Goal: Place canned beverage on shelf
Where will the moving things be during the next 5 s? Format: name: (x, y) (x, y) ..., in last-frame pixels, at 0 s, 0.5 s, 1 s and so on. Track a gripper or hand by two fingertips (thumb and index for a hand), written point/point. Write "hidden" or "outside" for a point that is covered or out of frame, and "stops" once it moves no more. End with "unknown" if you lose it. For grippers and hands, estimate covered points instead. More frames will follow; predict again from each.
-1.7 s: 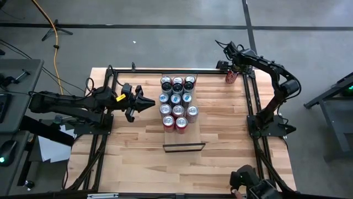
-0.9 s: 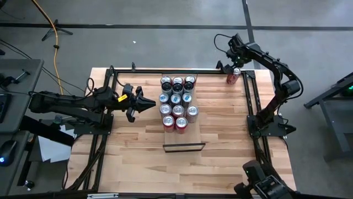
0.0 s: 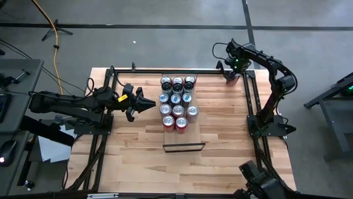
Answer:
red soda can: (234, 78) (231, 83) (224, 87) (222, 87) (221, 87) stops
human hand: outside outside outside outside outside outside outside outside (243, 182)/(258, 188) (242, 184)/(255, 188) (240, 188)/(250, 188)
robot's right gripper: (230, 80)/(238, 74) (228, 82)/(237, 81) (219, 86)/(229, 86) (217, 86)/(227, 87) (215, 86)/(227, 87) (214, 87)/(226, 85) (219, 87)/(224, 78) (221, 88)/(221, 77) (222, 86)/(219, 76) (223, 88)/(219, 78) (222, 90)/(218, 81)

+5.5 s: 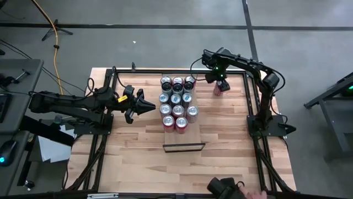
human hand: (240, 186)/(249, 193) outside outside outside outside outside outside outside outside outside (244, 192)/(246, 186)
robot's right gripper: (222, 90)/(219, 82) (216, 90)/(220, 83) (215, 91)/(218, 84) (215, 91)/(218, 83) (212, 90)/(216, 82) (212, 91)/(215, 82) (215, 90)/(217, 79) (211, 84)/(215, 76) (213, 82)/(217, 73) stops

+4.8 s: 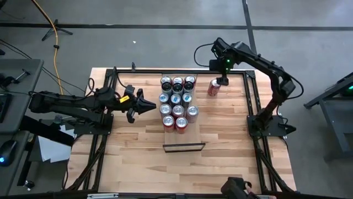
red soda can: (214, 88) (214, 88) (214, 88) (215, 89) (216, 90) (216, 82) (209, 68) (197, 67) (195, 70) (193, 71) (191, 73)
robot's left gripper: (156, 106)/(156, 106) (156, 107)/(156, 107) (156, 106)/(156, 106) (156, 106)/(156, 106) (156, 107)/(156, 107) (156, 103)/(156, 103) (154, 80)/(154, 80) (156, 80)/(156, 80) (156, 80)/(156, 80) (159, 80)/(161, 83) (160, 79)/(162, 83)
robot's right gripper: (217, 83)/(217, 71) (217, 88)/(217, 77) (216, 86)/(215, 74) (216, 90)/(214, 79) (215, 92)/(214, 82) (219, 90)/(219, 81) (210, 68)/(214, 58) (196, 72)/(200, 63) (195, 74)/(199, 64) (193, 74)/(197, 65) (192, 75)/(196, 67)

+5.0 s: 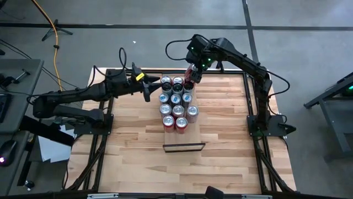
red soda can: (191, 73) (188, 73) (184, 74) (180, 78) (180, 78) (180, 78) (173, 71) (164, 64) (161, 65) (165, 68) (168, 70)
robot's left gripper: (160, 79)/(162, 83) (162, 65)/(165, 73) (170, 62)/(173, 76) (175, 68)/(176, 82) (179, 73)/(178, 84) (179, 74)/(178, 80) (176, 70)/(176, 76) (159, 59)/(160, 64) (159, 61)/(160, 66) (162, 62)/(163, 67) (164, 65)/(166, 70)
robot's right gripper: (191, 75)/(196, 67) (188, 72)/(192, 63) (187, 77)/(189, 67) (182, 83)/(181, 72) (181, 83)/(180, 72) (181, 83)/(179, 72) (181, 80)/(180, 65) (190, 66)/(192, 52) (189, 67)/(193, 54) stops

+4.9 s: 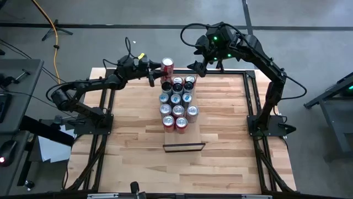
slim silver and blue can: (164, 102) (164, 102) (164, 102) (154, 103) (144, 107) (138, 109) stops
robot's right gripper: (188, 67)/(193, 54) (187, 67)/(193, 54) (185, 65)/(191, 54) (171, 65)/(178, 55) (172, 63)/(178, 57) (171, 62)/(172, 62) (169, 64)/(169, 64) stops

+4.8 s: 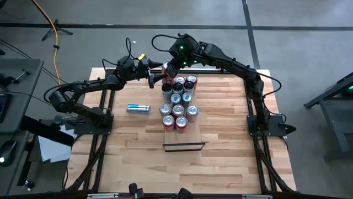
robot's left gripper: (163, 65)/(166, 73) (163, 65)/(166, 74) (164, 67)/(166, 76) (158, 65)/(161, 74) (150, 66)/(153, 73) (157, 72)/(157, 72) (159, 75)/(159, 75) (161, 78)/(161, 78) (160, 78)/(160, 78) (159, 76)/(159, 76) (149, 75)/(149, 75)
robot's right gripper: (168, 65)/(168, 65) (167, 66)/(167, 66) (167, 66)/(167, 66) (167, 65)/(167, 65) (167, 65)/(167, 65) (167, 65)/(167, 65) (168, 65)/(168, 65) (167, 65)/(167, 65) (166, 64)/(166, 64) (166, 61)/(166, 61) (173, 54)/(173, 54)

